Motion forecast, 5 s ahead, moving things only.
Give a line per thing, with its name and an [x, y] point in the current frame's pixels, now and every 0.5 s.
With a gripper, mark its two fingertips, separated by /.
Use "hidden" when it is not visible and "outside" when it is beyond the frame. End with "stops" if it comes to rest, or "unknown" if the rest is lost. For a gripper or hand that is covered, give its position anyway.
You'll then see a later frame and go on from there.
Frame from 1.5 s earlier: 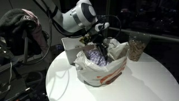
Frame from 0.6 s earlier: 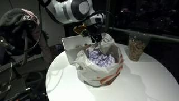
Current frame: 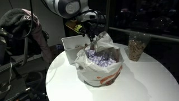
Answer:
brown plush toy: [87, 46] [87, 46] [87, 46] [87, 46] [87, 46] [87, 46] [87, 46] [87, 43] [87, 34] [89, 27] [88, 26]
gripper: [92, 41]/[84, 37] [85, 35]/[76, 31] [84, 38]/[76, 36] [84, 40]/[78, 40] [87, 48]/[80, 48] [89, 52]/[83, 52] [87, 52]/[85, 52] [87, 46]/[86, 46] [85, 34]/[85, 34] [87, 27]/[86, 27] [87, 25]/[87, 26]

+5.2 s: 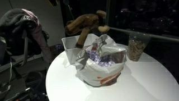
brown plush toy: [86, 26] [87, 49] [93, 53] [99, 55] [100, 50] [100, 42] [94, 48] [98, 56] [98, 59] [99, 59] [100, 59]
white and red plastic bag: [100, 62] [100, 62] [100, 61] [100, 61] [99, 60] [98, 59] [97, 60] [98, 61] stops
purple checkered cloth: [100, 59] [100, 59] [100, 59] [100, 60] [97, 59] [92, 58] [93, 60] [99, 64] hidden hidden [97, 62]
gripper: [83, 27]/[83, 28] [81, 48]/[82, 48] [82, 62]/[81, 63] [92, 57]/[92, 57] [98, 50]/[98, 50] [100, 40]/[99, 40] [93, 47]/[93, 46] [97, 57]/[96, 56] [96, 65]/[95, 64] [98, 60]/[95, 57] [93, 46]/[88, 43]

